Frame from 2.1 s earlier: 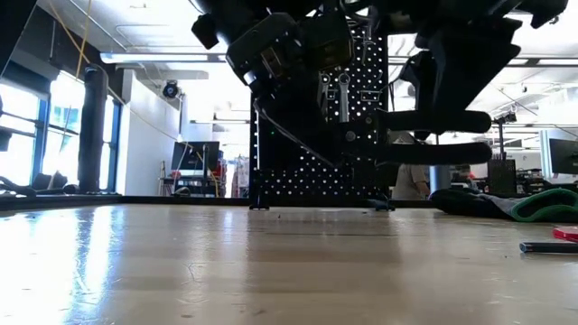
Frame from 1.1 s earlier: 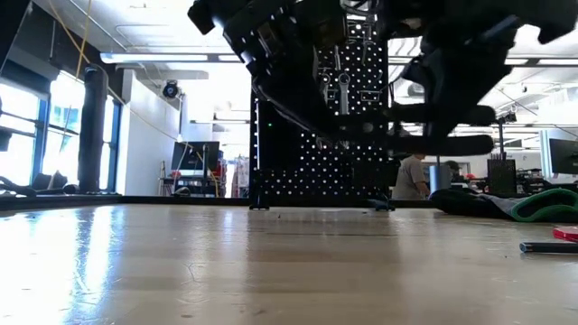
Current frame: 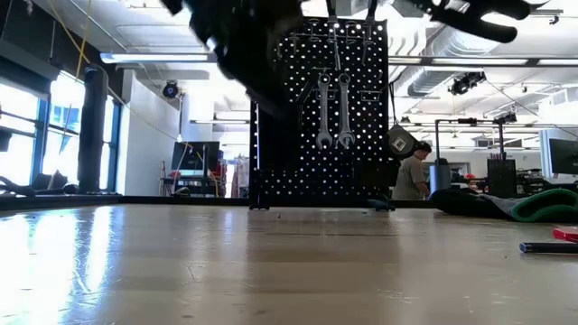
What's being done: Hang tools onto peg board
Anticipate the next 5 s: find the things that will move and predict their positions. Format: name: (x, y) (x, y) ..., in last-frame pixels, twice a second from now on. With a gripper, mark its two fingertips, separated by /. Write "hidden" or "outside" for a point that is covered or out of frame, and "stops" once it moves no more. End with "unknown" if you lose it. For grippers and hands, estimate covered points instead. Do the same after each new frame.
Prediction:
black wire stripper pliers: (456, 7) (461, 20) (446, 42) (430, 56) (411, 66) (394, 75) (386, 81) (383, 84) (381, 87) stops
robot's left gripper: (298, 103)/(292, 92) (295, 136)/(290, 124) (323, 107)/(319, 91) (326, 103)/(323, 86) (326, 104)/(322, 87) (323, 106)/(319, 90) (321, 108)/(316, 92) (322, 107)/(317, 91) (321, 109)/(316, 92) (320, 109)/(315, 93) (316, 113)/(310, 96)
robot's right gripper: (465, 21)/(465, 23) (461, 39)/(460, 40) (445, 61)/(445, 62) (428, 72)/(428, 73) (407, 73)/(407, 74) (388, 83)/(388, 84) (385, 90)/(385, 91) (383, 99)/(383, 100) (378, 102)/(378, 103) (378, 106)/(380, 111) (383, 96)/(383, 105)

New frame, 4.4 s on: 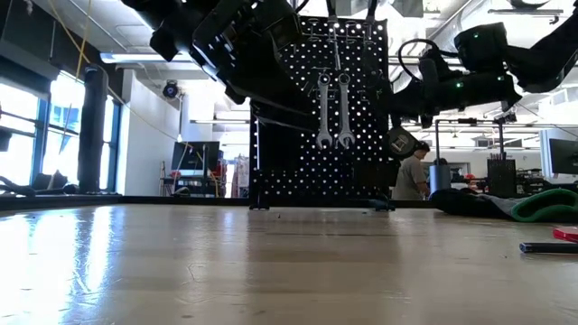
red utility knife: (569, 234) (569, 234) (569, 234) (569, 234) (569, 234) (569, 234) (570, 234) (571, 234) (555, 231) (545, 232) (545, 232)
black pen: (553, 247) (553, 247) (553, 247) (553, 247) (553, 247) (553, 247) (553, 248) (553, 249) (560, 252) stops
robot's left gripper: (321, 109)/(315, 93) (316, 113)/(310, 96) (316, 113)/(310, 96) (316, 109)/(310, 91) (324, 112)/(316, 92) (348, 146)/(343, 127) (363, 141)/(361, 124) (366, 137)/(365, 120) stops
robot's right gripper: (378, 104)/(379, 108) (380, 99)/(381, 107) (397, 86)/(395, 97) (431, 87)/(424, 103) (515, 66)/(496, 96) outside outside outside outside (523, 158)/(521, 158) outside

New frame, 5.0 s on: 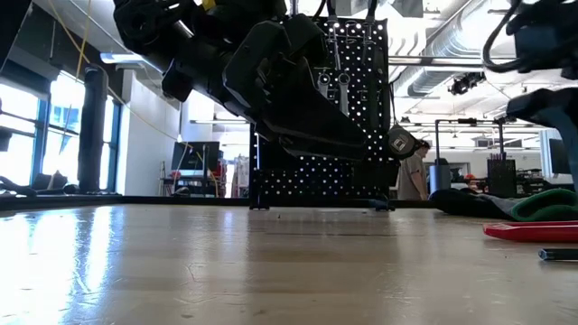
red utility knife: (545, 232) (545, 232) (535, 204) (495, 159) (442, 129) (393, 118) (355, 103) (352, 107) (352, 103) (353, 97) (334, 32)
robot's left gripper: (368, 134)/(368, 118) (368, 133)/(368, 118) (372, 126)/(372, 109) (367, 124)/(368, 92) (364, 108)/(364, 67) (365, 82)/(362, 34) (355, 99)/(355, 64) (349, 98)/(349, 92) (350, 105)/(350, 100) (348, 108)/(347, 103) (337, 52)/(336, 49)
robot's right gripper: outside outside outside (531, 168)/(507, 164) (459, 135)/(442, 130) (412, 130)/(398, 124) (379, 112)/(366, 105) (374, 102)/(367, 98) (392, 81)/(385, 79) (439, 39)/(433, 40) outside

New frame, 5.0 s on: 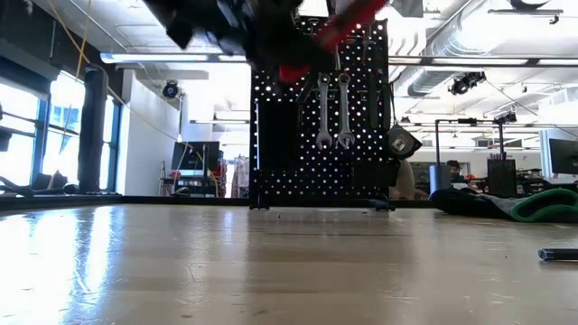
red utility knife: (334, 32) (307, 2) hidden (318, 2) hidden hidden hidden (320, 3) (327, 5) (329, 6) (333, 9)
robot's left gripper: (337, 52)/(336, 49) outside outside outside outside outside outside outside outside outside (319, 4)/outside

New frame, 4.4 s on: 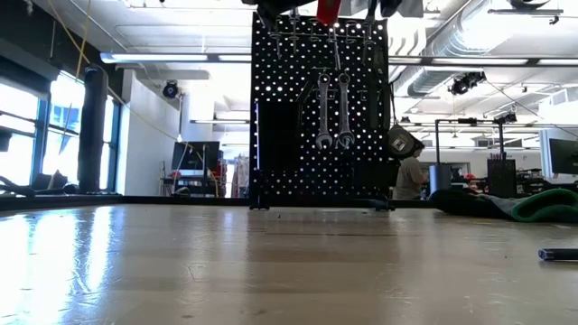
red utility knife: (329, 5) (332, 8) (335, 11) (336, 13) (326, 17) (322, 19) (299, 14) (283, 26) (281, 60) (279, 91) (278, 110)
robot's left gripper: outside outside outside outside outside outside outside outside (287, 34)/(288, 33) (284, 74)/(286, 73) (277, 83)/(284, 78)
robot's right gripper: outside outside outside outside outside/(315, 2) (315, 2)/(315, 5) (322, 2)/(326, 13) (340, 15)/(343, 26) (352, 24)/(352, 35) (357, 38)/(357, 48) (357, 40)/(357, 49)

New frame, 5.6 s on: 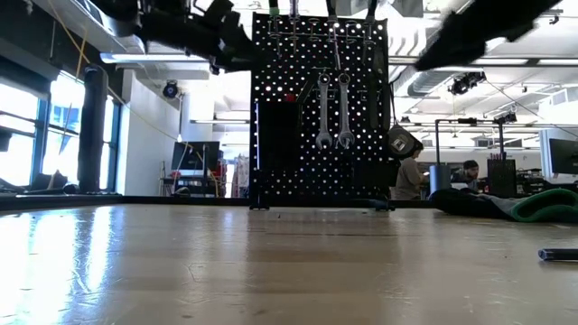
black pen: (563, 255) (563, 255) (563, 255) (560, 254) (550, 249) (544, 245) (545, 246) (538, 242) stops
robot's left gripper: (266, 56)/(272, 49) (281, 36)/(278, 21) (307, 88)/(301, 73) (329, 125)/(324, 112) (332, 120)/(328, 106) (333, 116)/(329, 102) (336, 110)/(332, 94) (339, 93)/(331, 70) (341, 83)/(331, 60) (321, 79)/(316, 67) (305, 101)/(302, 92)
robot's right gripper: (425, 53)/(413, 67) outside outside outside outside outside outside outside (524, 107)/(517, 108) (434, 58)/(432, 59) (398, 90)/(398, 89)

